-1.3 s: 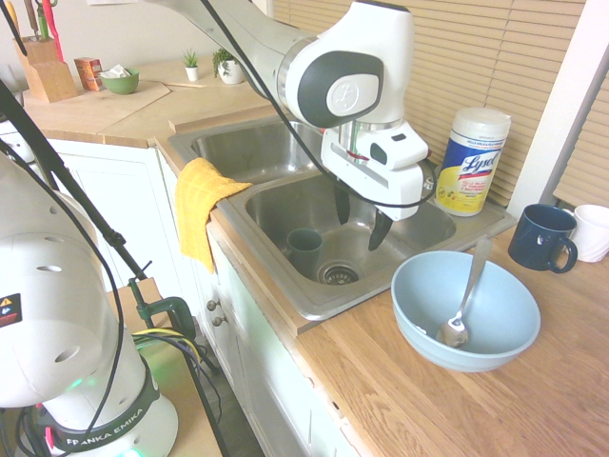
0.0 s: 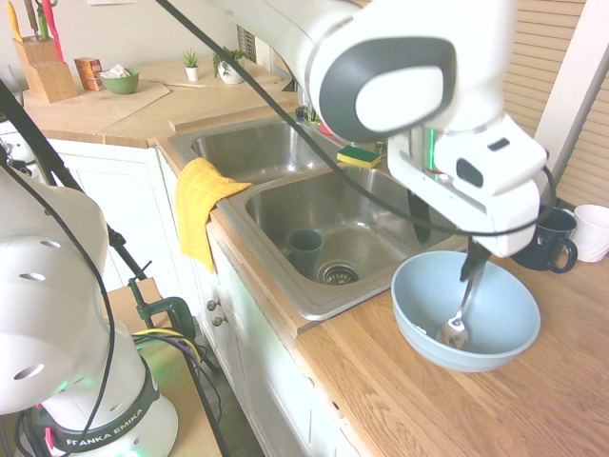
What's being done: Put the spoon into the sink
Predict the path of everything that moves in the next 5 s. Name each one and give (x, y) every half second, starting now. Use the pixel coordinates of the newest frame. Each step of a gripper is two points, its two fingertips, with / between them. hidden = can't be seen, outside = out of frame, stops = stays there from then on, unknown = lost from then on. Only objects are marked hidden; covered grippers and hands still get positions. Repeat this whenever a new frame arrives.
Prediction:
metal spoon: (466, 296) (466, 296) (466, 296) (467, 297) (473, 300) (479, 298) (479, 223) (426, 164) (350, 177) (329, 223) (330, 243)
gripper: (462, 266)/(422, 232) (472, 294)/(429, 262) (485, 305)/(446, 280) (476, 298)/(456, 285) (468, 292)/(466, 291) (488, 285)/(488, 285) (505, 218)/(505, 218) (419, 128)/(419, 128) (342, 162)/(342, 162) (326, 220)/(326, 220) (333, 236)/(333, 236)

